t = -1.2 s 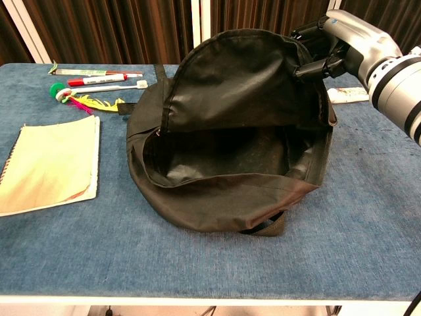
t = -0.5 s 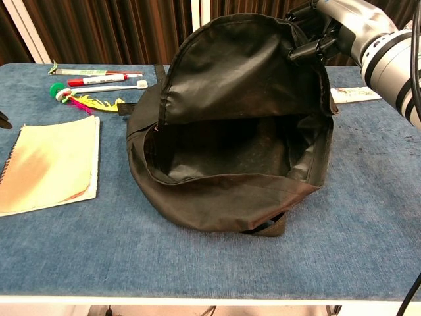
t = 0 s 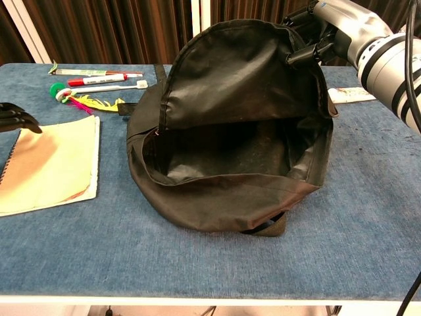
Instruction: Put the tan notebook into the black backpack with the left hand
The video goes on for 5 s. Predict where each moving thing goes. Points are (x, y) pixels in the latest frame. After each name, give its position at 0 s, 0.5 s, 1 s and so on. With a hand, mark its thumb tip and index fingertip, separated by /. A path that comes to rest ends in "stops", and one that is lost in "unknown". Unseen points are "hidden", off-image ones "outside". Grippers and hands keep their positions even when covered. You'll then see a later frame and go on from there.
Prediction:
tan spiral notebook: (51, 165) (79, 155) (101, 141) (109, 134) (95, 133) (66, 120) (86, 99) (174, 113) (228, 118) (234, 118) (223, 118)
black backpack: (232, 131) (233, 130) (235, 128) (238, 126) (238, 126) (237, 121) (237, 116) (237, 112) (236, 111) (232, 109) (226, 107)
left robot hand: (0, 182)/(41, 132) (37, 176)/(70, 127) (63, 155)/(88, 115) (74, 144)/(92, 120) (66, 137)/(74, 125) (35, 117)/(38, 103) (66, 100)/(65, 82) (152, 113)/(159, 94) (220, 121)/(233, 104) (231, 122)/(245, 107) (221, 123)/(235, 107)
right robot hand: (287, 61)/(287, 39) (289, 59)/(289, 38) (294, 54)/(294, 33) (300, 49)/(300, 28) (300, 47)/(301, 26) (290, 36)/(292, 14) (276, 12)/(279, 2) outside outside outside outside

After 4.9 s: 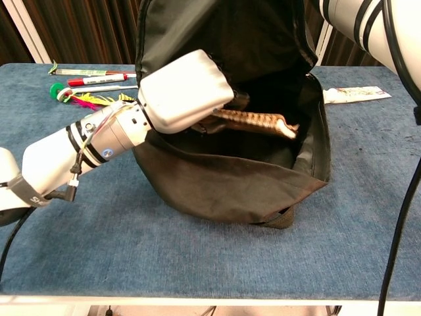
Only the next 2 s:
tan spiral notebook: (230, 118) (195, 115) (187, 126) (193, 132) (194, 135)
black backpack: (229, 107) (214, 106) (214, 105) (210, 136) (209, 142)
left robot hand: (228, 123)/(243, 107) (193, 122)/(203, 108) (164, 123)/(191, 66) (64, 103)/(75, 37) outside
right robot hand: outside outside outside (247, 99)/(216, 62) (320, 90)/(293, 28)

